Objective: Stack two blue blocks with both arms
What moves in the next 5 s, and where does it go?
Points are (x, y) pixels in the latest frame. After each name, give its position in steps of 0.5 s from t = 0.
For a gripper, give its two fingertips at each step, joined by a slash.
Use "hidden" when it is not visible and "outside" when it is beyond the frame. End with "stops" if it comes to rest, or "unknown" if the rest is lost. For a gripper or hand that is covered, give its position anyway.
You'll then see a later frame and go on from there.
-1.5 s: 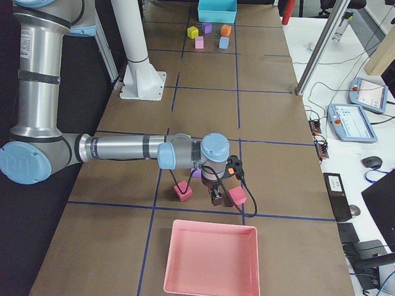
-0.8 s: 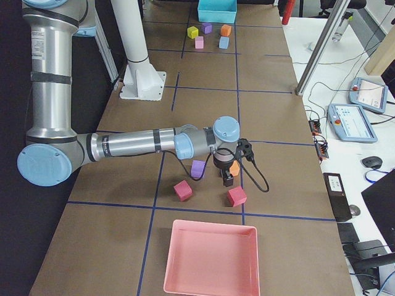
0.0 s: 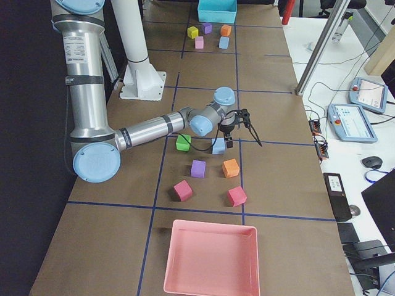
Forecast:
light blue block: (218, 146) (218, 146) (218, 146) (220, 141) (223, 129) (226, 117) (227, 106) (225, 94) (223, 84) stops
robot's right gripper: (226, 133)/(229, 147) (221, 134)/(224, 148) (218, 136)/(220, 149) (215, 140)/(218, 153) (215, 142)/(217, 153) (221, 128)/(223, 136) (227, 97)/(228, 103) (225, 84)/(225, 89) (222, 83)/(221, 88) (222, 78)/(222, 86) (230, 75)/(231, 84)

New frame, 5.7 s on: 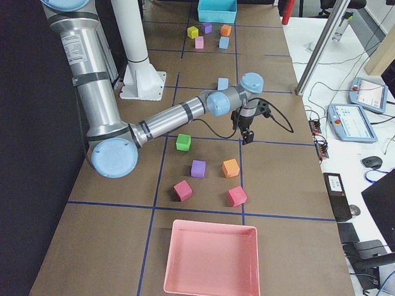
light blue block: (224, 43) (224, 43) (224, 43) (224, 43) (224, 43) (224, 43) (224, 43) (224, 43) (224, 43) (226, 52) (229, 62)
robot's left gripper: outside outside outside/(223, 4) (223, 20)/(220, 25) (227, 28)/(224, 34) (224, 33)/(222, 39) (225, 37)/(222, 43) (224, 40)/(221, 46) (222, 43)/(221, 47) (226, 43)/(225, 47) (227, 57)/(227, 61)
robot's right gripper: (235, 128)/(244, 142) (212, 171)/(222, 190) (206, 178)/(213, 198) stops

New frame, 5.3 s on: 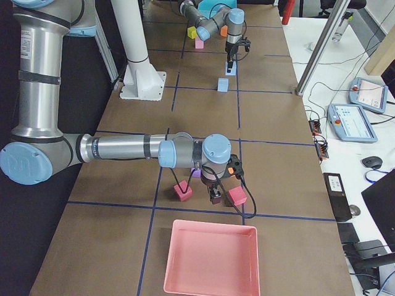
light blue block: (231, 68) (228, 72) (225, 75) stops
robot's left gripper: (228, 68)/(228, 73) (223, 75)/(223, 80) (222, 76)/(222, 81) (222, 75)/(222, 81) (223, 72)/(223, 80) (226, 57)/(226, 65) (228, 33)/(225, 40) (226, 5)/(223, 10) outside outside outside

